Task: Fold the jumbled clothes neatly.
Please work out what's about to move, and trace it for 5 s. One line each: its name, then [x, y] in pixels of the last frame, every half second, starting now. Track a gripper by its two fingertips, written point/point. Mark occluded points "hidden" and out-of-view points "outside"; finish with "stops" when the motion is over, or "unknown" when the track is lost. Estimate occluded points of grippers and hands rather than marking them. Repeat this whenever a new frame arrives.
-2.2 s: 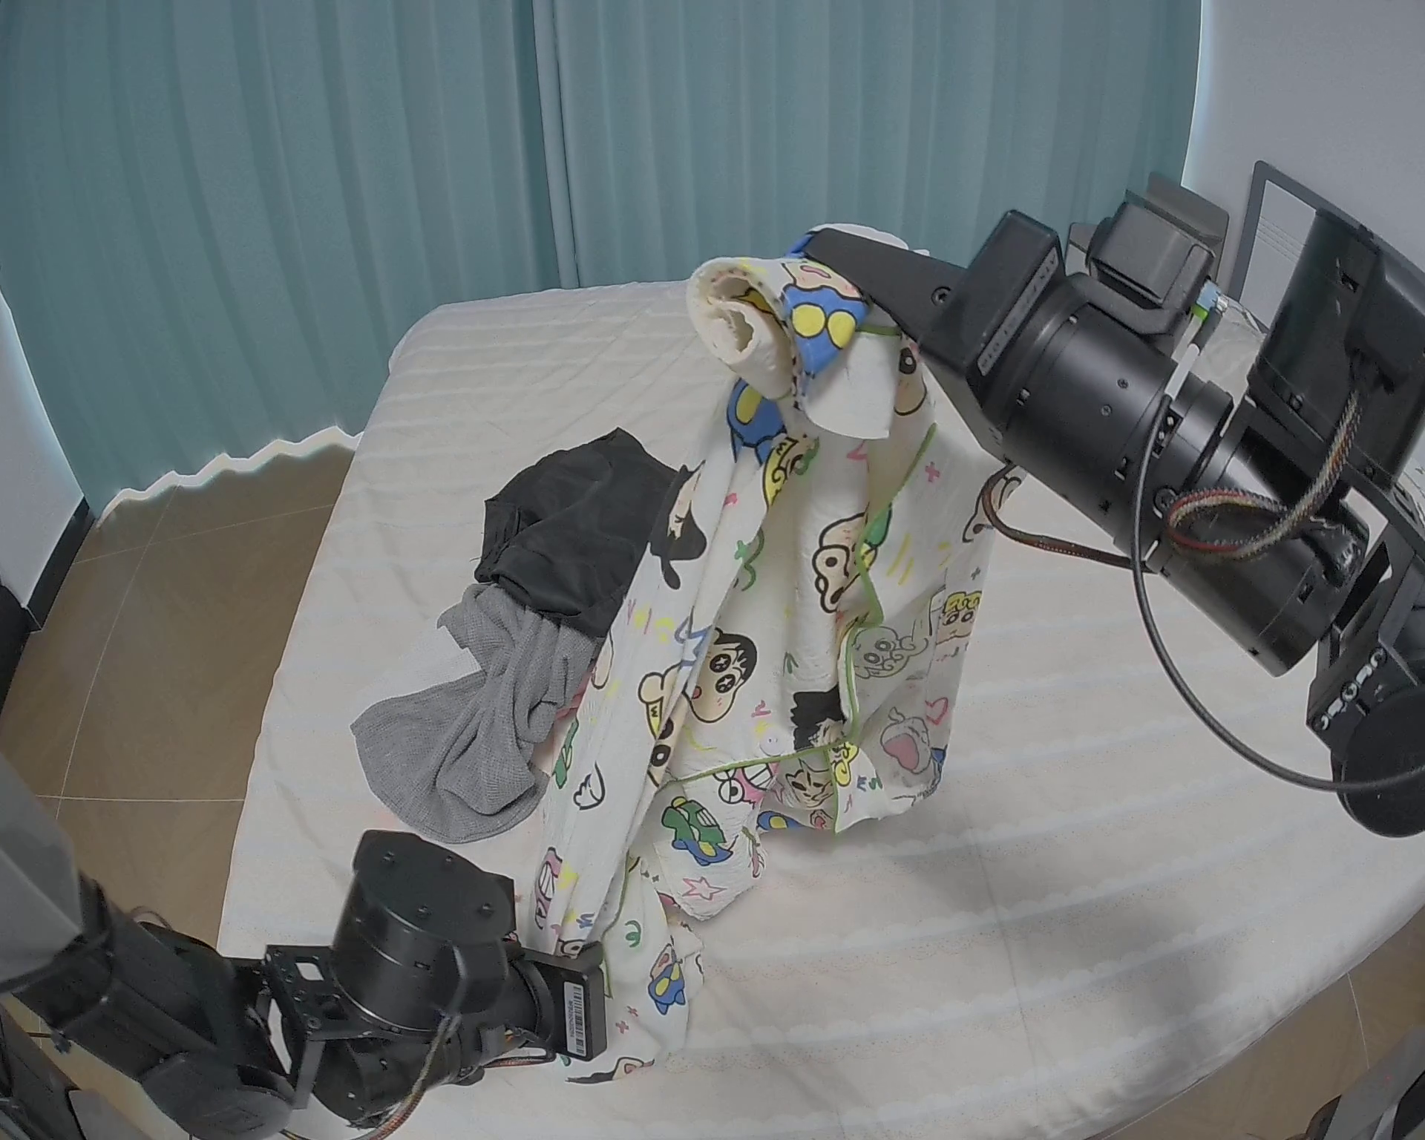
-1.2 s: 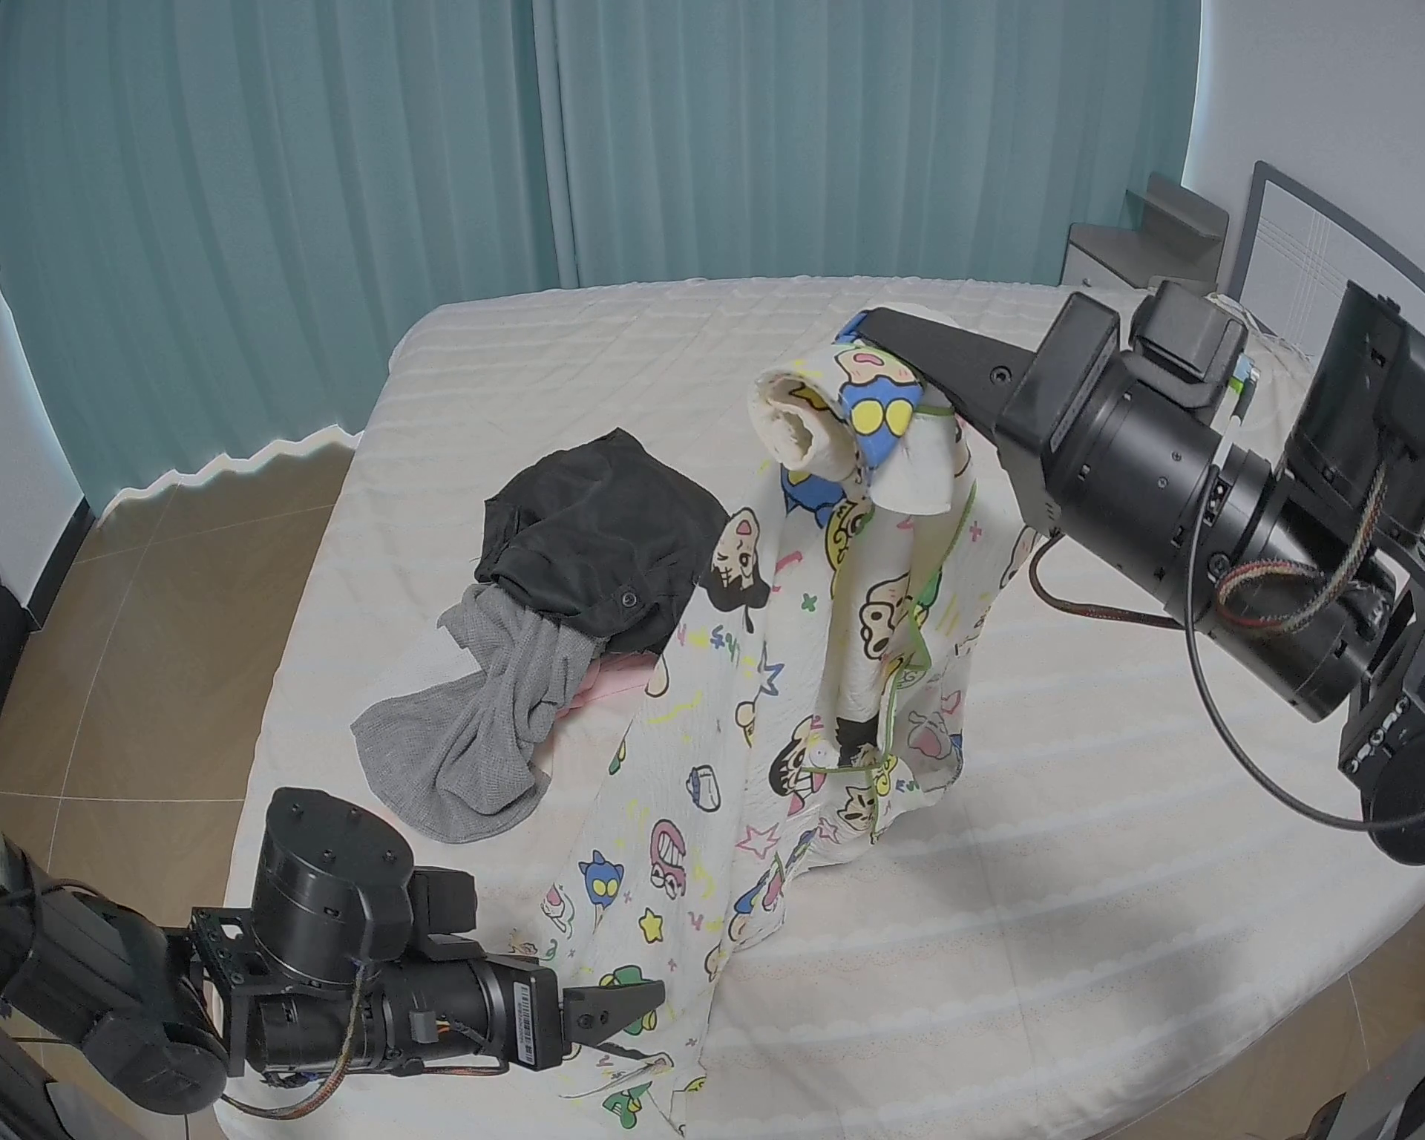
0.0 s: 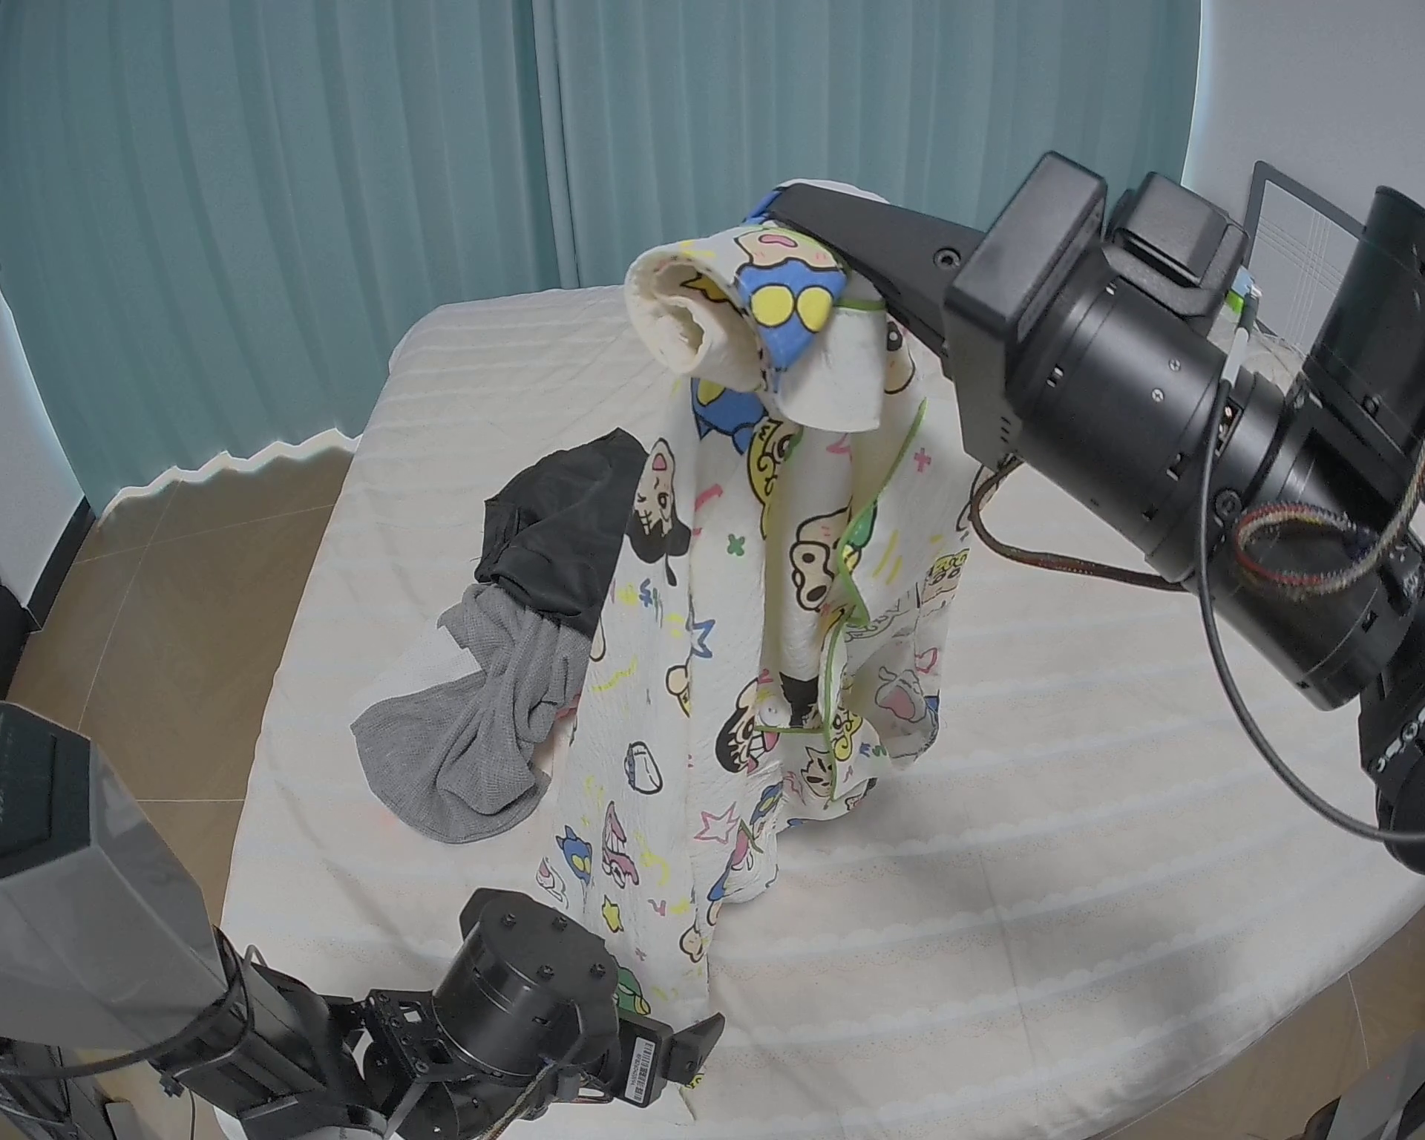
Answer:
white cartoon-print pajama shirt: [753, 601] [762, 605] [778, 620] [800, 688] [781, 737] [725, 667] [769, 606] [770, 631] [770, 644] [775, 639] [781, 621]
robot's left gripper: [582, 972]/[712, 1017] [590, 979]/[683, 1009] [623, 1015]/[630, 1017] [583, 1018]/[589, 1021] [461, 909]/[467, 911] [231, 602]/[236, 601] [178, 565]/[182, 564] [160, 581]/[164, 580] [157, 598]/[161, 597] [159, 602]/[162, 601] [153, 588]/[157, 588]
robot's right gripper: [797, 170]/[801, 180] [801, 175]/[805, 184] [835, 187]/[839, 196] [922, 275]/[926, 282] [984, 369]/[987, 375] [1159, 353]/[1159, 360] [1299, 314]/[1297, 321] [1309, 320]/[1307, 327] [1312, 325]/[1310, 331] [1321, 329]/[1320, 336] [1344, 296]/[1343, 303]

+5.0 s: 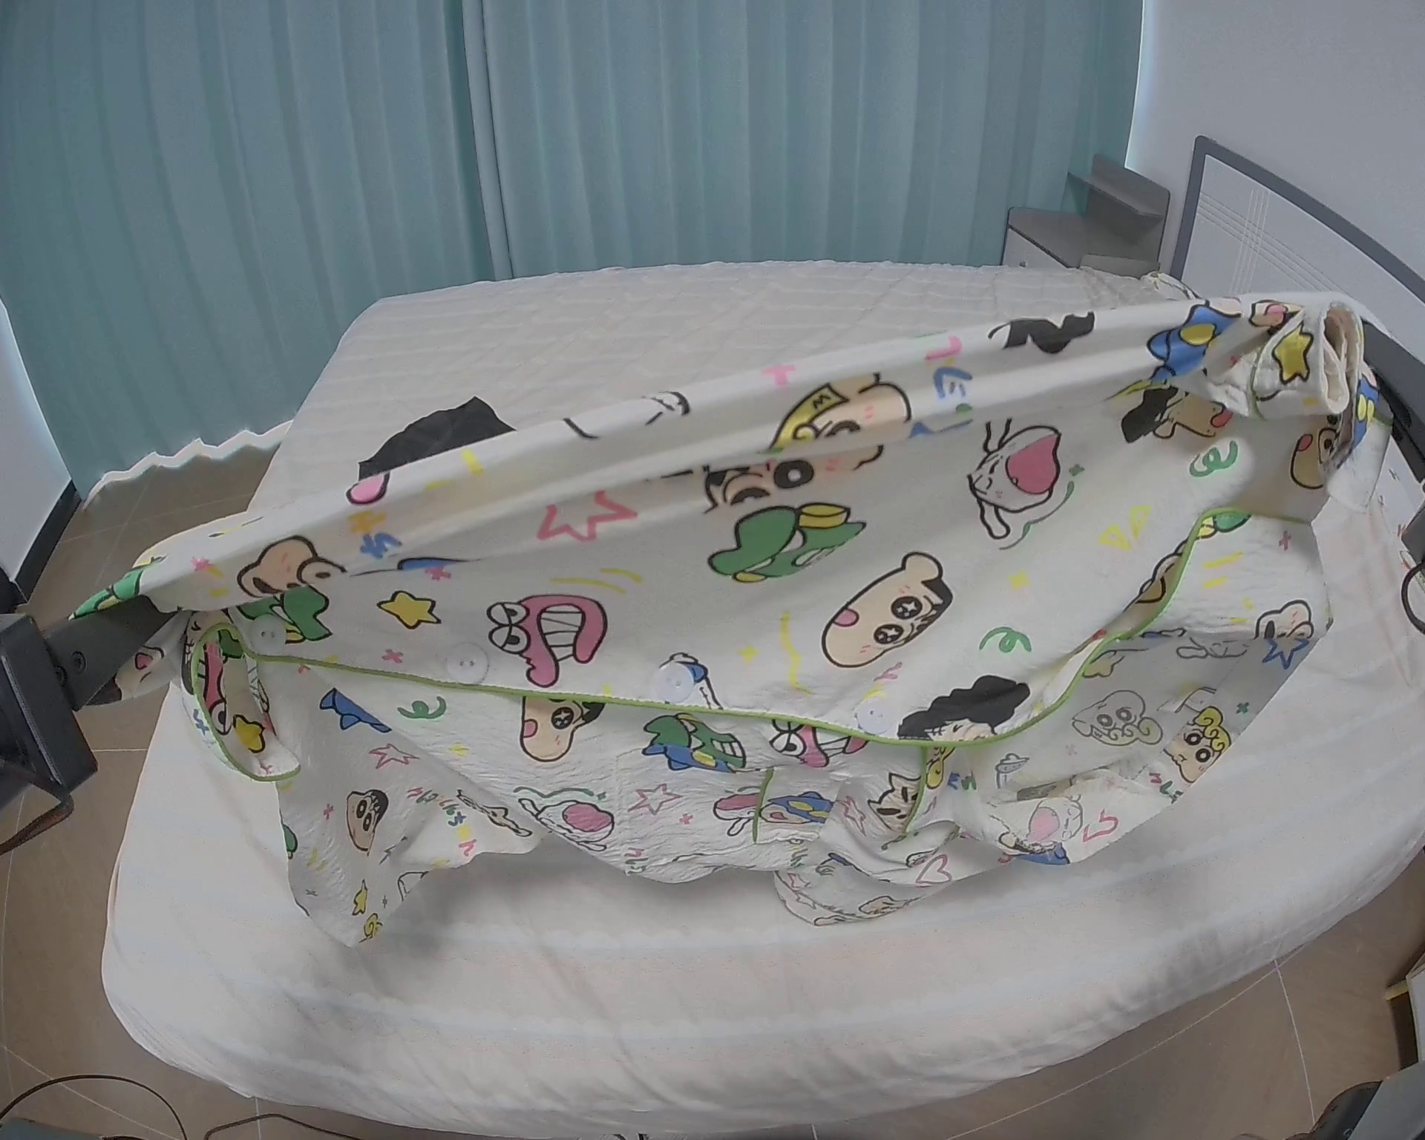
white cartoon-print pajama shirt: [781, 621] [781, 586] [782, 586] [784, 588] [785, 586] [793, 580] [800, 574] [833, 647] [864, 775] [849, 835] [813, 851]
robot's left gripper: [153, 588]/[157, 588] [145, 563]/[149, 562] [149, 565]/[153, 565] [153, 570]/[156, 570] [154, 573]/[158, 573] [155, 578]/[159, 577] [158, 603]/[162, 603] [150, 653]/[154, 653] [224, 836]/[229, 838] [284, 834]/[289, 835] [397, 775]/[403, 775]
robot's right gripper: [1344, 296]/[1343, 303] [1354, 262]/[1353, 269] [1354, 261]/[1353, 268] [1350, 264]/[1349, 271] [1351, 258]/[1350, 266] [1350, 254]/[1350, 261] [1353, 263]/[1352, 270] [1393, 263]/[1391, 269] [1347, 432]/[1346, 438] [1279, 516]/[1280, 521] [1209, 536]/[1211, 540]

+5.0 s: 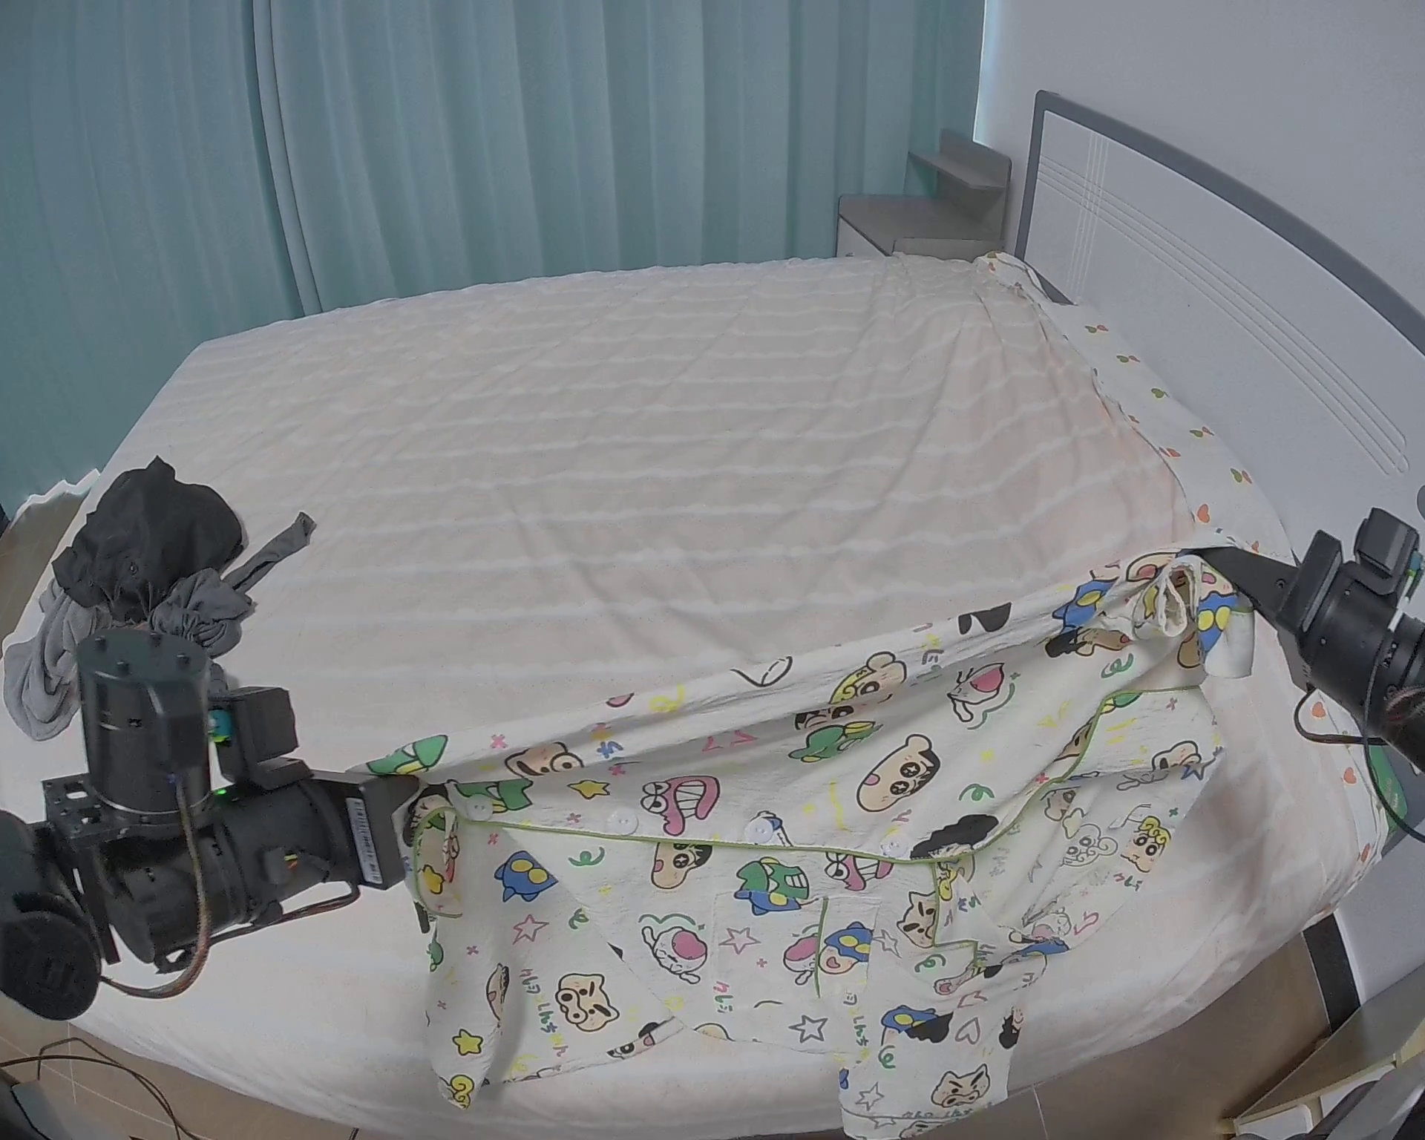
white cartoon-print pajama shirt: [813, 851] [795, 884] [785, 889] [779, 888] stops
robot's left gripper: [397, 775]/[403, 775] [497, 748]/[502, 748] [539, 724]/[544, 723] [481, 694]/[569, 654] [413, 662]/[499, 622] [426, 778]/[513, 732] [423, 842]/[510, 794] [400, 928]/[496, 910] [448, 930]/[493, 924] [470, 917]/[475, 916] [438, 873]/[443, 872]
robot's right gripper: [1209, 536]/[1211, 540] [1117, 594]/[1120, 597] [1061, 612]/[1064, 616] [1024, 568]/[1055, 641] [1052, 574]/[1080, 654] [1124, 634]/[1159, 717] [1148, 712]/[1178, 790] [1112, 797]/[1150, 861] [1100, 797]/[1139, 860] [1094, 807]/[1134, 869] [1099, 816]/[1141, 878]

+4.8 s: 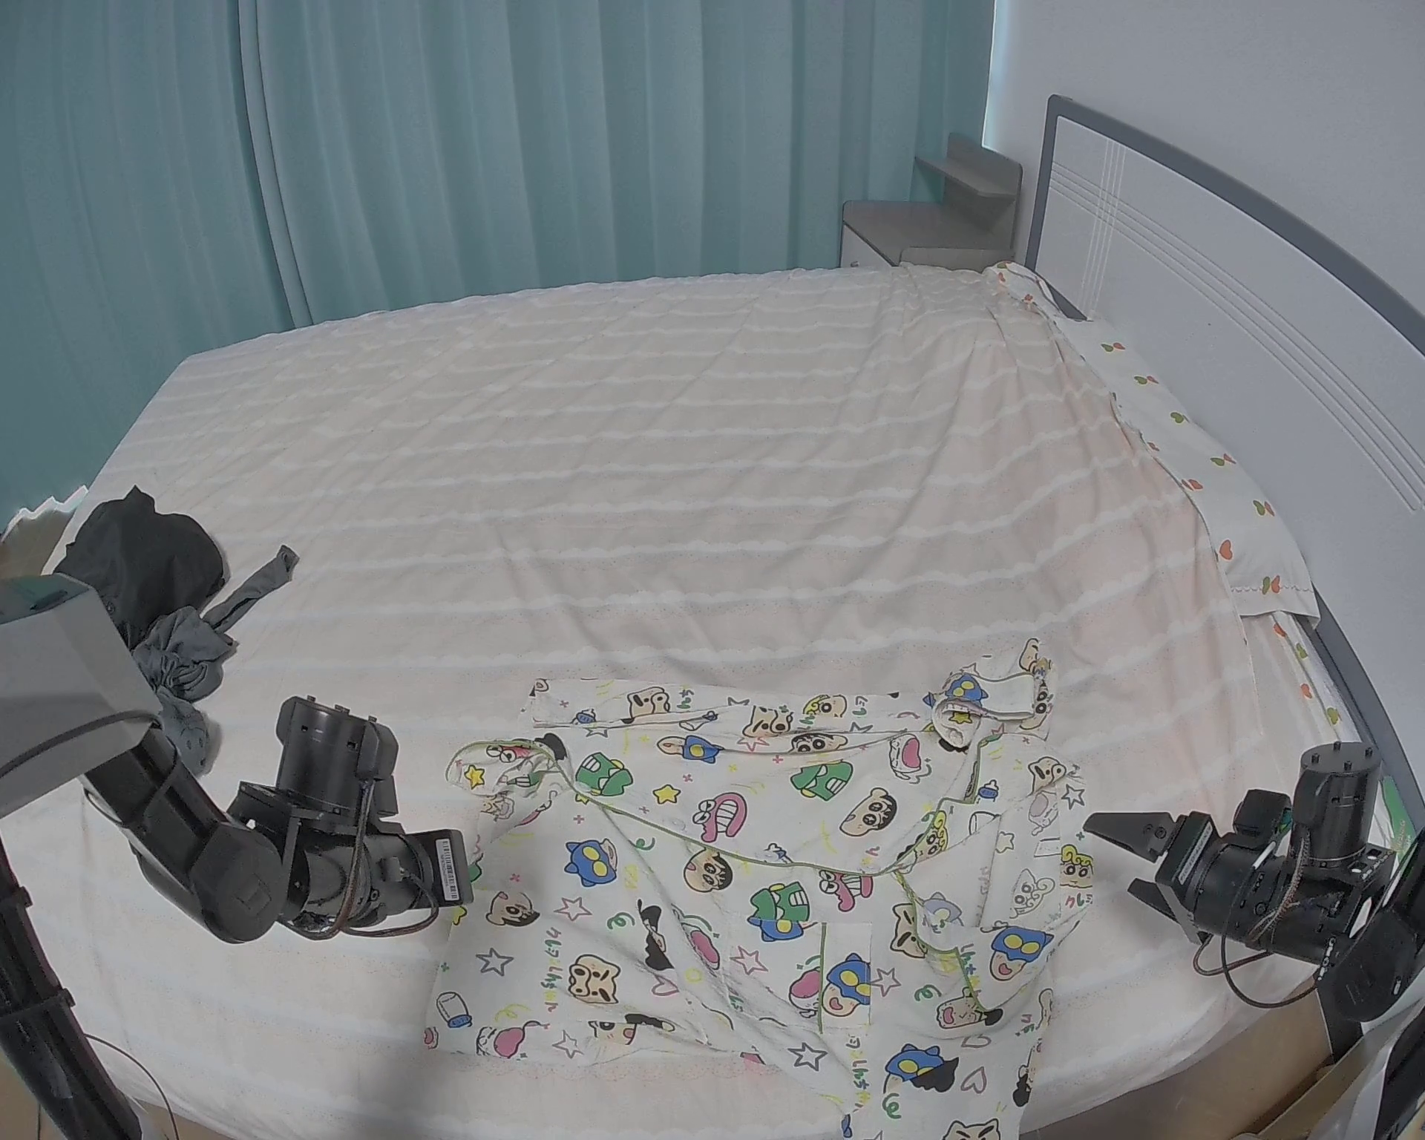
white cartoon-print pajama shirt: [773, 882] [773, 882] [773, 882] [774, 881] [787, 878] [828, 871] [851, 871] stops
robot's left gripper: [452, 869]/[457, 868] [425, 872]/[429, 871] [410, 909]/[414, 906] [401, 924]/[406, 922] [401, 927]/[405, 925] [400, 927]/[404, 925] [401, 927]/[405, 925] [438, 796]/[442, 793] [487, 740]/[563, 684] [533, 747]/[606, 684] [580, 713]/[586, 707]
robot's right gripper: [1092, 812]/[1133, 874] [1087, 815]/[1134, 872] [1060, 800]/[1112, 850] [1055, 815]/[1072, 830] [1116, 797]/[1118, 799] [1192, 764]/[1195, 766] [1211, 750]/[1227, 762] [1211, 711]/[1252, 771] [1224, 686]/[1243, 768] [1204, 709]/[1221, 788] [1199, 714]/[1217, 793]

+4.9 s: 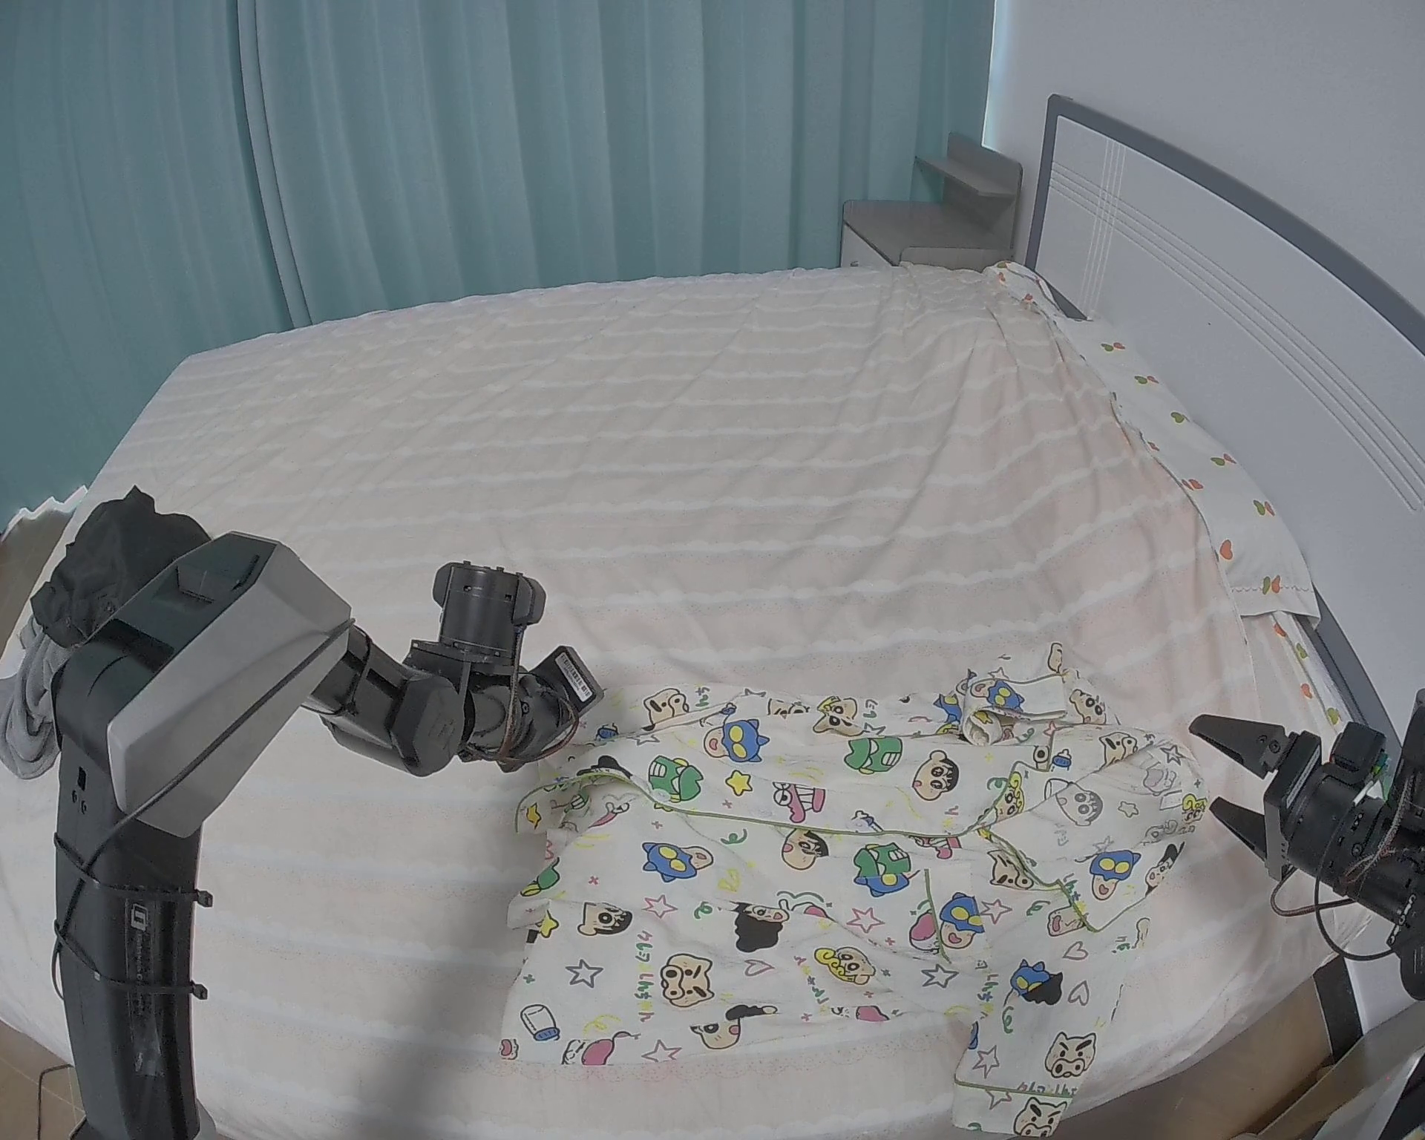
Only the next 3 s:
robot's left gripper: [568, 712]/[591, 692] [560, 683]/[563, 681] [538, 659]/[541, 657] [506, 722]/[584, 667] [541, 723]/[619, 669] [569, 698]/[573, 695] [558, 633]/[562, 629]

